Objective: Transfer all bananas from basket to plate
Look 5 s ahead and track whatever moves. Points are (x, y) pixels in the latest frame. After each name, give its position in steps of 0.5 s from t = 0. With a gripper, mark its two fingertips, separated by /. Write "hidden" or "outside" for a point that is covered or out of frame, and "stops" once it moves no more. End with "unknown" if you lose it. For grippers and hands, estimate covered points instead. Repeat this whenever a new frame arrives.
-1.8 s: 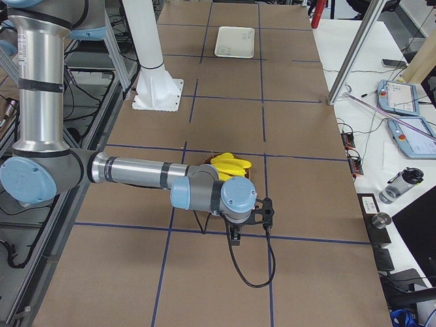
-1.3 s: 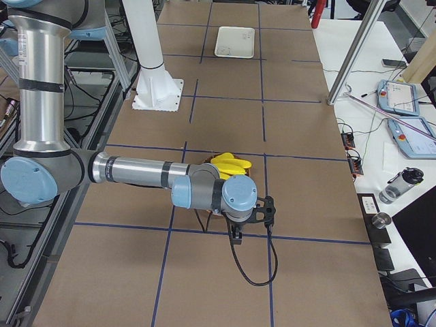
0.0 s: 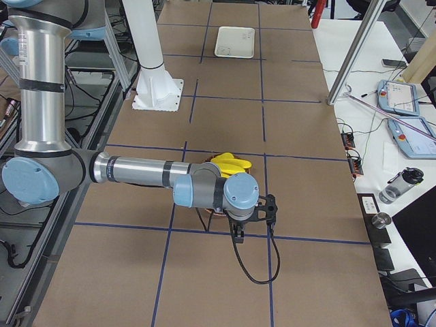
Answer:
robot's right gripper: (239, 209)/(239, 234) (239, 209)/(239, 234) (240, 208)/(240, 234) (241, 204)/(242, 230) (244, 188)/(246, 213) (238, 179)/(241, 202) (227, 174)/(226, 195) (222, 171)/(221, 191) (219, 175)/(218, 193) (216, 179)/(216, 194) (215, 182)/(215, 197)

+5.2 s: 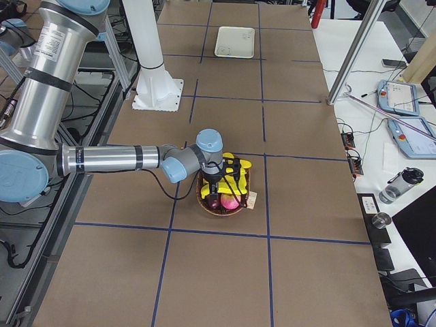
slender yellow banana: (222, 188) (222, 188) (225, 181) (229, 172) (233, 163) (239, 136) (247, 102) (247, 78) (239, 65) (230, 55) (227, 52)
robot's left gripper: outside outside outside outside outside outside (254, 5)/(256, 9) (252, 29)/(257, 30) (243, 41)/(250, 38) (236, 47)/(244, 41) (230, 53)/(237, 48)
robot's right gripper: (215, 183)/(215, 198) (215, 185)/(215, 199) (214, 189)/(214, 197) (214, 187)/(214, 195) (219, 168)/(219, 177) (239, 130)/(240, 139) (243, 94)/(243, 102) (237, 76)/(236, 83) (226, 62)/(225, 69) (217, 52)/(216, 59) (215, 50)/(214, 56)

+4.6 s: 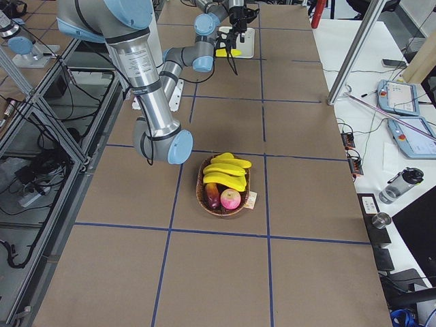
slender yellow banana: (227, 52) (227, 52) (227, 52) (227, 52) (227, 52) (232, 45) (238, 38) (240, 34) stops
robot's left gripper: (235, 49)/(242, 43) (228, 55)/(235, 49) (227, 56)/(232, 51) (226, 55)/(231, 52) (227, 55)/(229, 53) (232, 55)/(234, 53) (245, 45)/(246, 46) (244, 30)/(245, 32) stops
robot's right gripper: (216, 51)/(215, 57) (215, 49)/(214, 56) (215, 49)/(214, 56) (215, 49)/(214, 56) (215, 44)/(213, 58) (216, 40)/(214, 58) (226, 48)/(224, 66) (233, 59)/(231, 76) stops

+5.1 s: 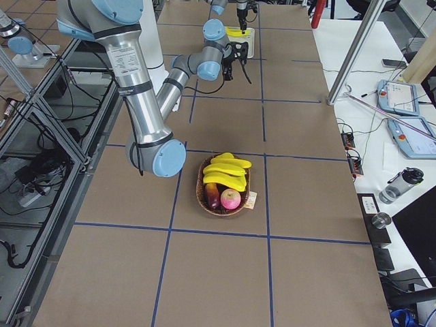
thick yellow banana: (225, 169) (225, 169) (225, 169) (225, 169) (225, 169) (225, 169) (225, 169) (225, 169) (226, 169) (228, 167) (233, 152)
robot's left gripper: (242, 29)/(244, 33) (247, 18)/(250, 24) (251, 15)/(253, 19) (250, 17)/(251, 22) (247, 21)/(249, 25) stops
robot's right gripper: (233, 61)/(231, 78) (235, 64)/(233, 81) (230, 92)/(230, 108) (224, 118)/(225, 133) (218, 134)/(220, 150) (215, 150)/(217, 164) (215, 159)/(216, 170) (215, 163)/(216, 173) (216, 164)/(217, 172) (218, 165)/(219, 170) (224, 154)/(223, 160)

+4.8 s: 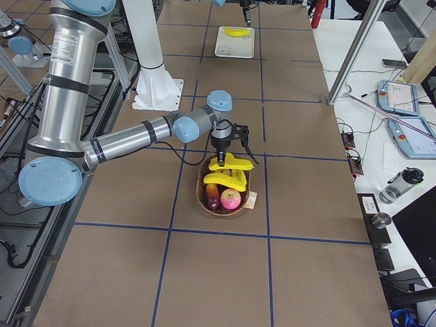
thick yellow banana: (231, 164) (236, 136) (241, 108) (241, 85) (233, 70) (227, 57) (226, 57) (225, 56) (227, 53) (232, 47) (237, 41)
robot's left gripper: (247, 22)/(249, 26) (247, 22)/(249, 26) (249, 33)/(253, 35) (246, 41)/(253, 39) (239, 45)/(246, 42) (231, 52)/(238, 48) (225, 58)/(231, 54) (222, 61)/(228, 57) (223, 61)/(226, 60) (227, 61)/(230, 59) (241, 52)/(243, 52)
robot's right gripper: (222, 159)/(222, 166) (226, 139)/(225, 147) (234, 105)/(234, 112) (233, 76)/(233, 83) (222, 59)/(222, 66) (216, 52)/(216, 59) (215, 52)/(214, 59) (214, 52)/(214, 58) (214, 49)/(213, 58) (213, 40)/(212, 59) (215, 45)/(214, 64)

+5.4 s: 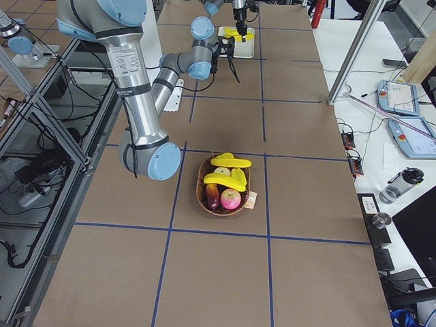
robot's left gripper: (243, 41)/(244, 42) (238, 36)/(239, 38) (239, 36)/(240, 39) (240, 36)/(241, 39) (242, 31)/(244, 38) (245, 28)/(247, 35) stops
robot's right gripper: (218, 51)/(216, 70) (220, 55)/(218, 73) (220, 57)/(218, 75) (220, 58)/(218, 76) (223, 61)/(220, 79) (225, 86)/(224, 102) (214, 116)/(214, 133) (212, 139)/(211, 156) (216, 146)/(213, 163) (219, 150)/(216, 167) (222, 151)/(219, 167)

